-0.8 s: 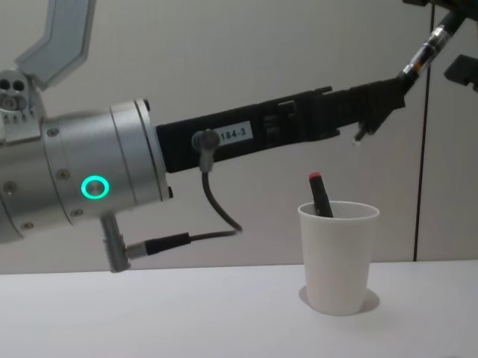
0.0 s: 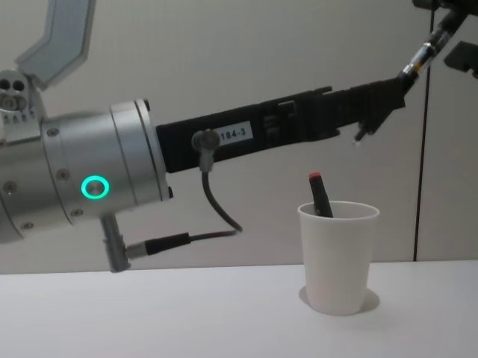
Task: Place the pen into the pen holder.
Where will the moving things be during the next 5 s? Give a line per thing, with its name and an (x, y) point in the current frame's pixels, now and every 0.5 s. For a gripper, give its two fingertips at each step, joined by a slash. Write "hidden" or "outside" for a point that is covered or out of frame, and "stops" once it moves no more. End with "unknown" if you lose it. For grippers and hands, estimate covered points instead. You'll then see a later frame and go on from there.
black and clear pen: (412, 73) (413, 76) (415, 77) (443, 94) (444, 90) (448, 68) (449, 40) (427, 40) (396, 62) (378, 90) (361, 122)
left gripper: (401, 92)/(391, 95) (401, 92)/(391, 95) (401, 93)/(391, 95) (413, 90)/(366, 100) (429, 88)/(335, 104) (433, 88)/(327, 104) stops
right gripper: (450, 57)/(417, 0) (450, 36)/(432, 15) (452, 34)/(435, 17) (454, 34)/(438, 18) (454, 29)/(437, 14) (458, 14)/(442, 5) (459, 0)/(444, 0) (433, 1)/(418, 0) (396, 17)/(381, 14) (374, 54)/(361, 49) (355, 92)/(344, 86)

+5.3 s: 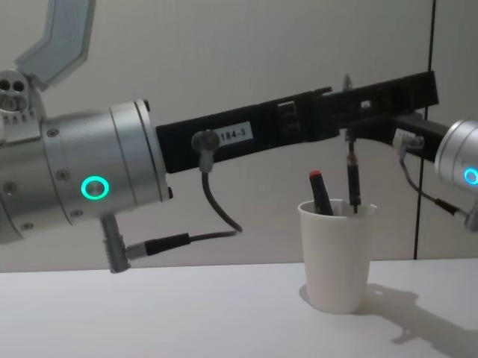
black and clear pen: (352, 144) (338, 214) (338, 231) (338, 242) stops
left gripper: (433, 88)/(327, 104) (433, 88)/(327, 104) (433, 88)/(327, 104) (433, 88)/(327, 104) (432, 89)/(327, 105) (406, 117)/(319, 123) (360, 152)/(287, 144) (311, 180)/(241, 160) (267, 187)/(197, 163) (240, 187)/(169, 160) (239, 187)/(168, 159)
right gripper: (346, 114)/(335, 109) (341, 140)/(321, 129) (339, 140)/(317, 128) (357, 126)/(329, 111) (400, 109)/(363, 91) (400, 131)/(425, 122) (398, 166)/(465, 160) (411, 197)/(477, 186) stops

